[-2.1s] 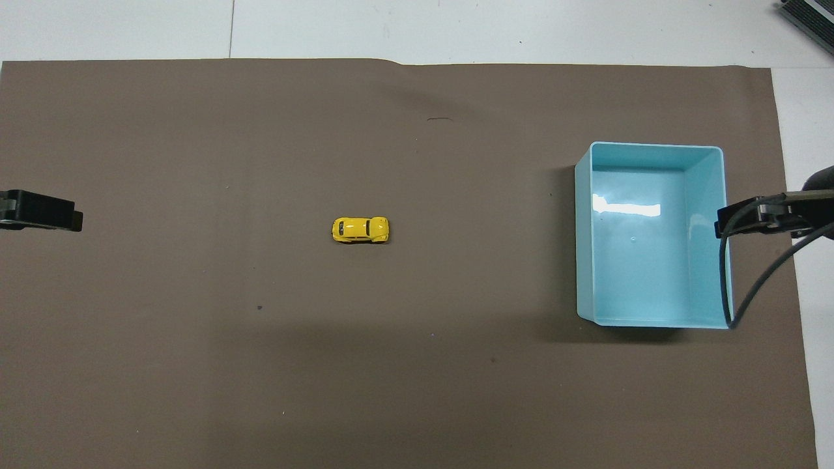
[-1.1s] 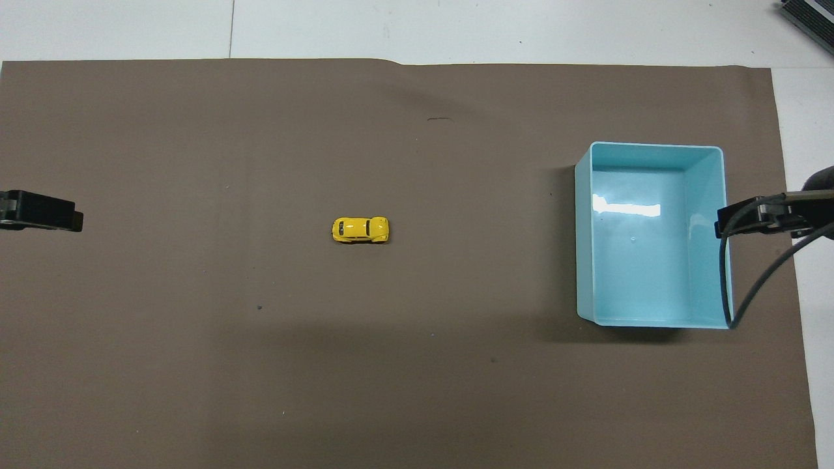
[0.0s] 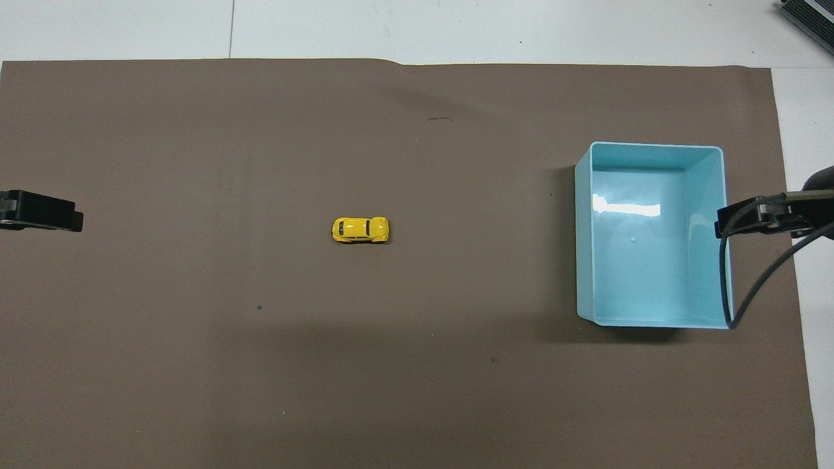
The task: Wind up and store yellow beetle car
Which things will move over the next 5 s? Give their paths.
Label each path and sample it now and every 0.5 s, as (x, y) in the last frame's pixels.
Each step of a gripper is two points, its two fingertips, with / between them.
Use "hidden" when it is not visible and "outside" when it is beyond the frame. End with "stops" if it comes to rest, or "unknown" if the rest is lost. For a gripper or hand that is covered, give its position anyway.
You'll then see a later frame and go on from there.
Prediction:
robot's left gripper: (72, 221)/outside (72, 221)/outside (72, 221)/outside (72, 221)/outside (72, 221)/outside (72, 220)/outside (53, 212)/outside (57, 204)/outside (87, 192)/(36, 251) (137, 158)/(120, 223) (177, 147)/(173, 211)

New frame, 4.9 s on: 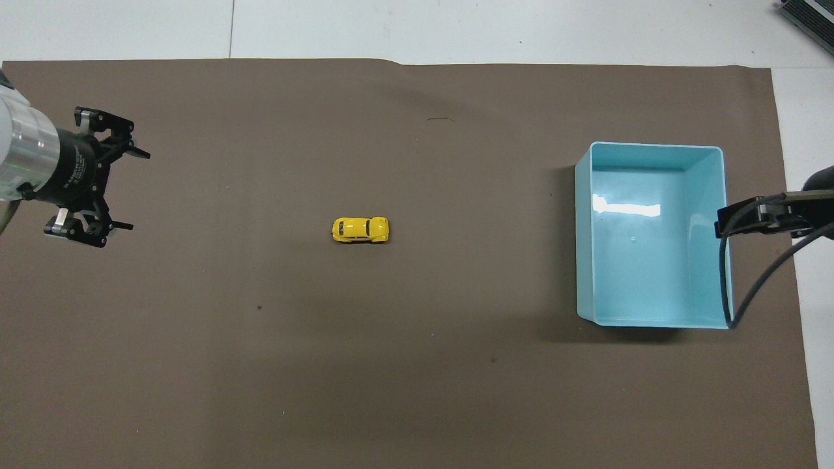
yellow beetle toy car: (361, 231) (361, 231) (361, 231) (361, 231) (361, 231) (362, 231) (363, 232) (354, 233) (332, 232) (311, 234) (293, 234)
robot's left gripper: (162, 150)/(155, 215) (231, 145)/(234, 205) (305, 157)/(314, 210) (344, 179)/(351, 227) (352, 202)/(360, 246) (357, 214)/(364, 248) (360, 221)/(362, 242) (357, 222)/(358, 243) (329, 222)/(331, 242) (296, 222)/(298, 243) (286, 223)/(288, 243)

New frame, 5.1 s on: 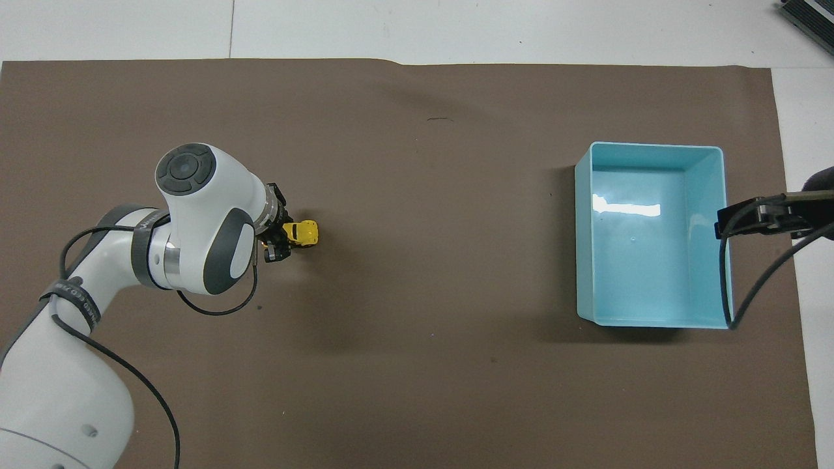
yellow beetle toy car: (291, 234) (286, 233) (300, 232) (372, 226) (538, 206) stops
robot's left gripper: (286, 223)/(288, 243) (270, 211)/(275, 242) (262, 197)/(268, 241) (262, 198)/(268, 241) (261, 189)/(267, 234) (249, 175)/(257, 222) (199, 154)/(210, 206) (161, 139)/(159, 200) (126, 124)/(110, 187) (114, 116)/(80, 174) (109, 139)/(50, 175)
robot's right gripper: (793, 227)/(722, 228) (793, 227)/(722, 228) (793, 227)/(722, 228) (793, 227)/(722, 228) (794, 228)/(723, 228) (772, 233)/(701, 224) (741, 242)/(673, 215) (708, 251)/(653, 203) (634, 250)/(599, 195) (587, 241)/(568, 188) (564, 231)/(552, 182)

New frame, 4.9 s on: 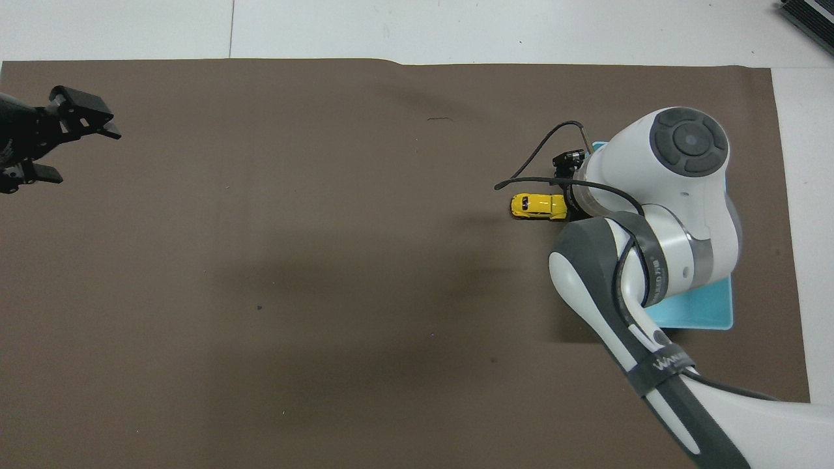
yellow beetle toy car: (538, 206) (538, 206) (538, 206) (539, 208) (540, 204) (544, 199) (555, 197) (568, 197) (589, 193) (601, 191) (678, 198)
robot's left gripper: (108, 128)/(55, 172) (96, 171)/(27, 189) (82, 192)/(7, 200) (87, 194)/(11, 198) (98, 194)/(23, 196) (102, 195)/(28, 197) (102, 195)/(28, 197) (103, 196)/(29, 197) (102, 195)/(27, 197) (89, 193)/(14, 197) (87, 190)/(9, 192)
robot's right gripper: (570, 235)/(557, 185) (549, 225)/(538, 179) (543, 229)/(534, 186) (539, 218)/(535, 196) (535, 217)/(531, 195) (548, 206)/(544, 182) (560, 213)/(555, 186) (575, 209)/(568, 181) (590, 205)/(579, 178) (631, 203)/(613, 180) (681, 201)/(656, 185)

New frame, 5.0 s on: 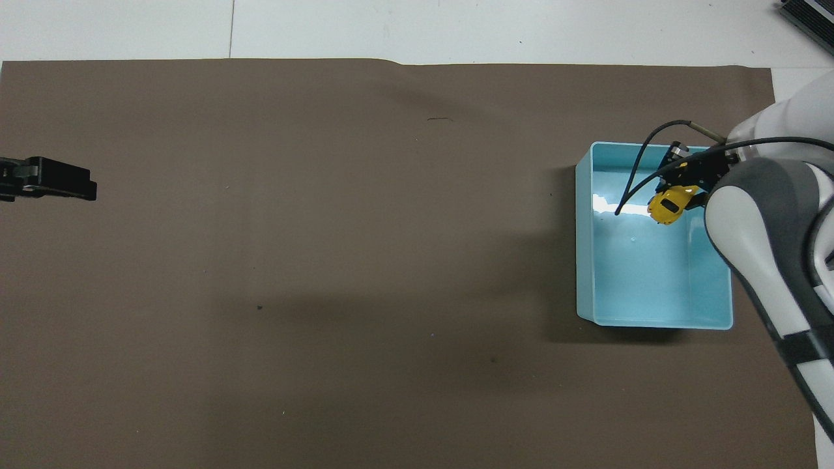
yellow beetle toy car: (679, 198) (695, 198) (710, 206) (700, 217) (682, 227) (670, 242) (653, 244) (641, 244) stops
robot's left gripper: (87, 190)/(9, 192) (87, 192)/(9, 194) (80, 191)/(2, 194) (77, 191)/outside (77, 191)/outside (76, 191)/outside (76, 192)/outside (61, 192)/outside (59, 192)/outside stops
robot's right gripper: (682, 201)/(657, 185) (714, 199)/(686, 191) (724, 207)/(696, 207) (712, 218)/(685, 218) (691, 228)/(666, 229) (681, 243)/(657, 244) (655, 244)/(632, 244) (651, 244)/(629, 245) (663, 238)/(619, 239) (690, 212)/(642, 214) (718, 202)/(664, 203)

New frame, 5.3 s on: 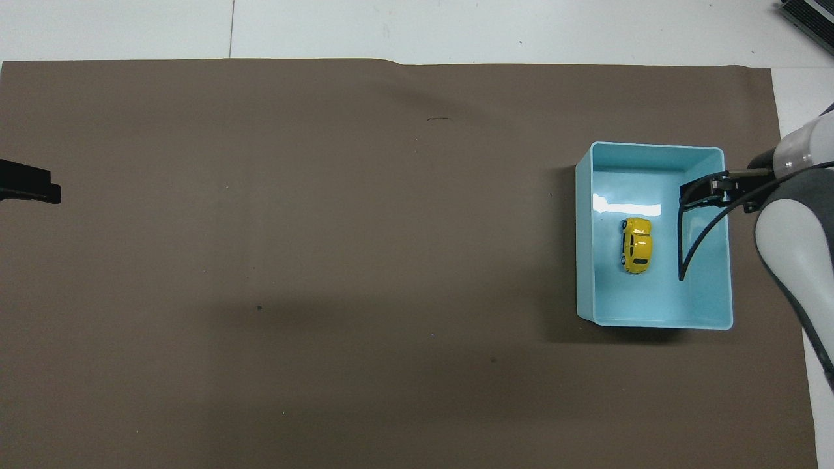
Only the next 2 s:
robot's right gripper: (745, 204)/(685, 203) (787, 225)/(719, 223) (795, 207)/(725, 205) (794, 199)/(725, 196) (794, 199)/(725, 197)

